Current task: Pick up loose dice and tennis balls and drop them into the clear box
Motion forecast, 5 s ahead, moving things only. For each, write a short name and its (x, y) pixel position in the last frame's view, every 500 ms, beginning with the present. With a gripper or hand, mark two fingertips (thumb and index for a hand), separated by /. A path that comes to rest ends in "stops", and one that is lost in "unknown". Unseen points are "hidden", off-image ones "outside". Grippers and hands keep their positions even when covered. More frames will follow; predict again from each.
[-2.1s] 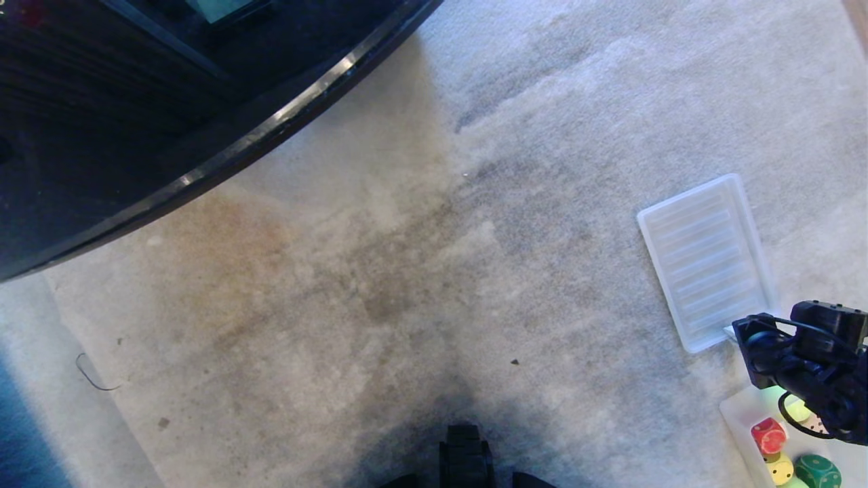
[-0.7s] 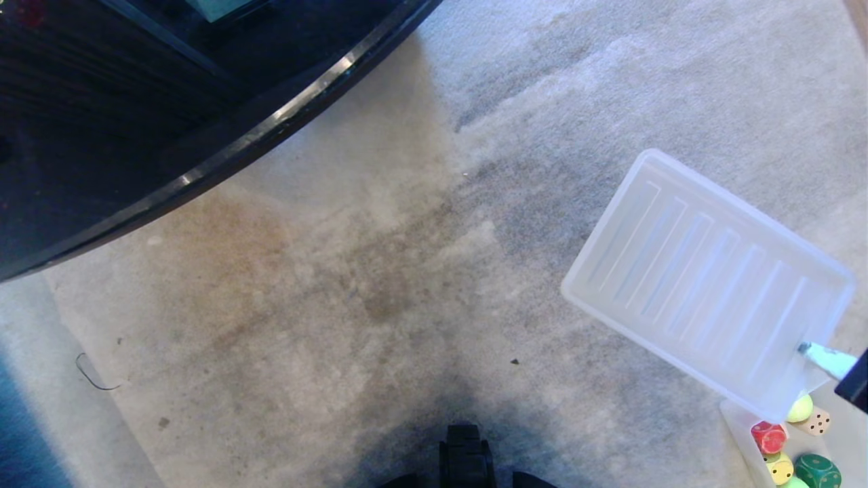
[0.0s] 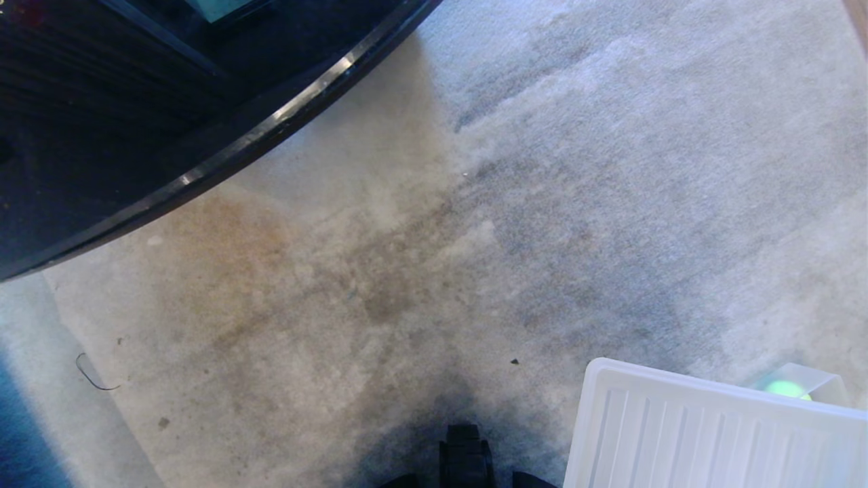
translucent plastic lid: (719, 441) (734, 442) (732, 450) (729, 458) stops

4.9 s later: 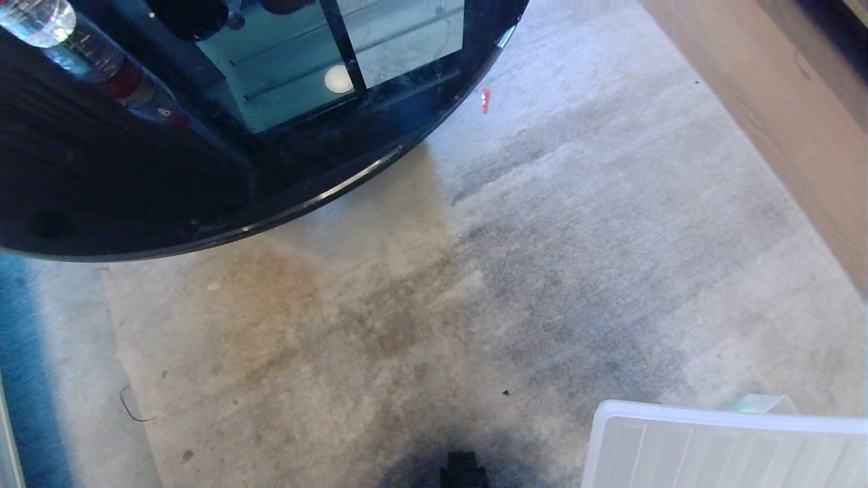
translucent plastic lid: (726, 454) (726, 455) (726, 456) (726, 457) (726, 457) (726, 457) (726, 458) (726, 458) (726, 457) (728, 452) (739, 386)

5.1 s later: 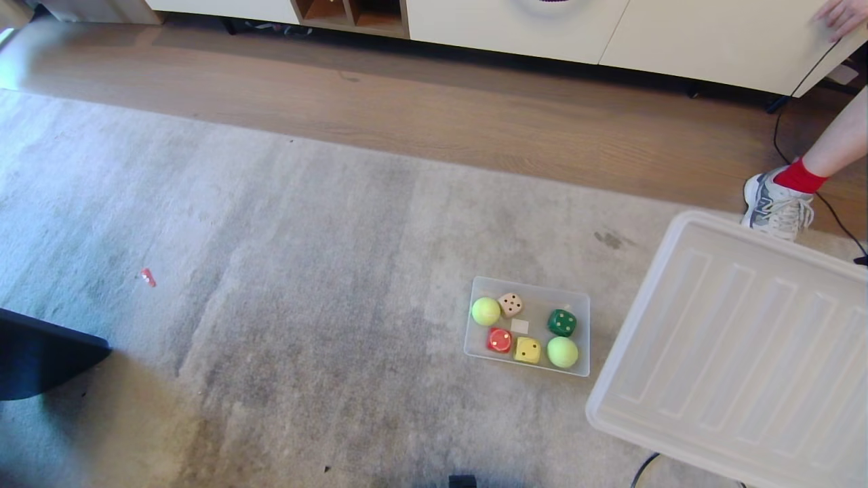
translucent plastic lid: (743, 355) (715, 271) (633, 240) (602, 239) (615, 251) (621, 253) (621, 254) (622, 254) (618, 256) (613, 259) (608, 262)
human hand: (844, 33)/(829, 38) (863, 10)/(854, 6) (838, 9)/(831, 11) outside outside outside outside outside outside outside outside
robot's right gripper: outside (825, 334)/(826, 335) (708, 299)/(709, 300) (664, 298)/(665, 298) (690, 310)/(691, 311) (696, 312)/(697, 312) (696, 315)/(697, 316) (696, 315)/(697, 315) (696, 314)/(697, 315) (692, 317)/(693, 317) (684, 320)/(685, 320)

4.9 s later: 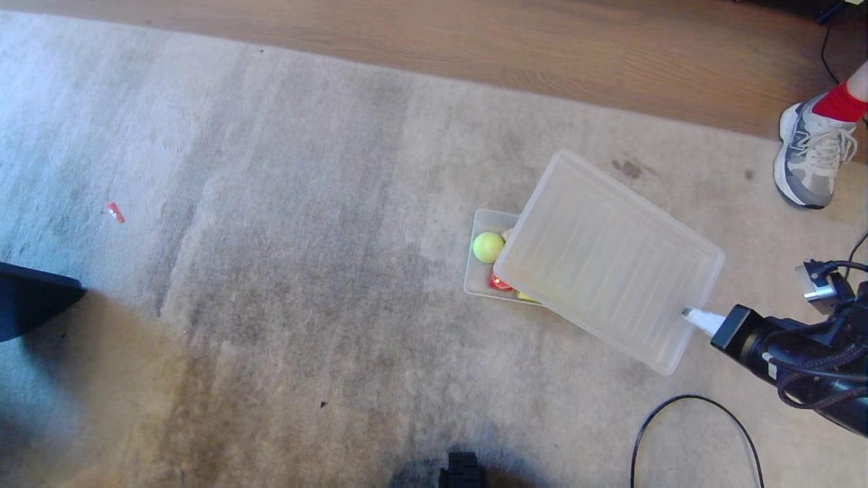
translucent plastic lid: (609, 262) (604, 262) (600, 272) (597, 285) (603, 293) (608, 262) (599, 231) (585, 216) (569, 225) (561, 229) (557, 227)
robot's right gripper: (686, 319)/(687, 320) (682, 322)/(683, 322) (681, 324)/(682, 324) (671, 338)/(672, 338) (689, 326)/(690, 326) (684, 285)/(685, 285) (675, 256)/(676, 256) (657, 245)/(658, 246) (640, 253)/(640, 253) (635, 251)/(636, 251) (628, 243)/(650, 245)

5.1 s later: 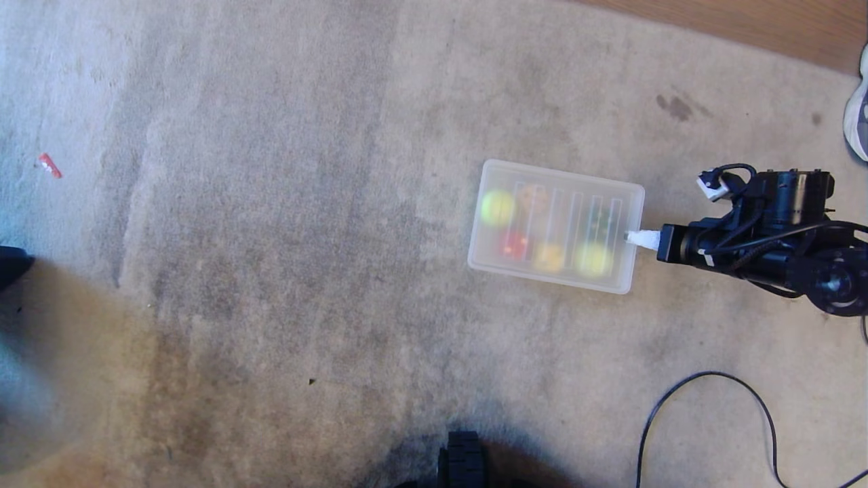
translucent plastic lid: (556, 226) (556, 226) (556, 226) (556, 226) (556, 226) (556, 226) (556, 226) (556, 226) (551, 232) (542, 247) (535, 264)
robot's right gripper: (628, 242)/(652, 243) (642, 242)/(679, 253) (685, 272)/(686, 273) (758, 366)/(759, 366) outside outside stops

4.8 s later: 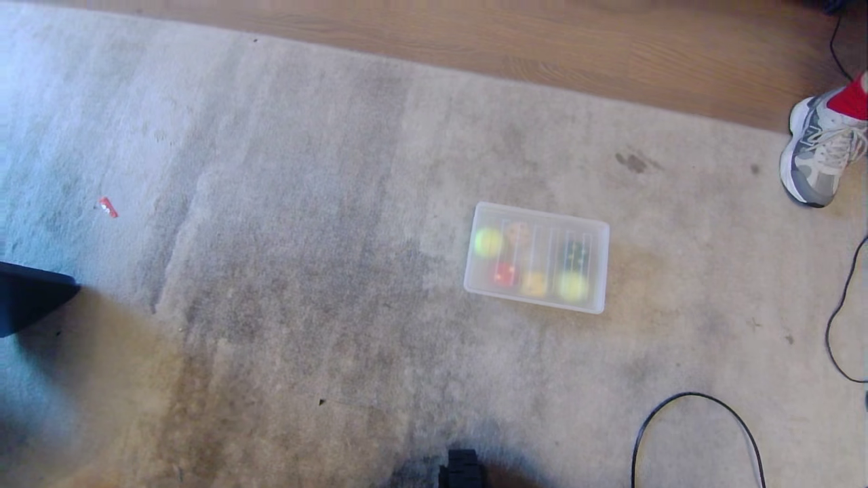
translucent plastic lid: (537, 258) (531, 275) (525, 292) (520, 310) (516, 328) (514, 347) (513, 366) (513, 387) (512, 406) (511, 416) (512, 418)
human hand: outside outside outside outside outside outside (831, 137)/(793, 150) (808, 179)/(778, 192) (784, 202)/(756, 214) (772, 214)/(745, 226) (774, 215)/(746, 227)

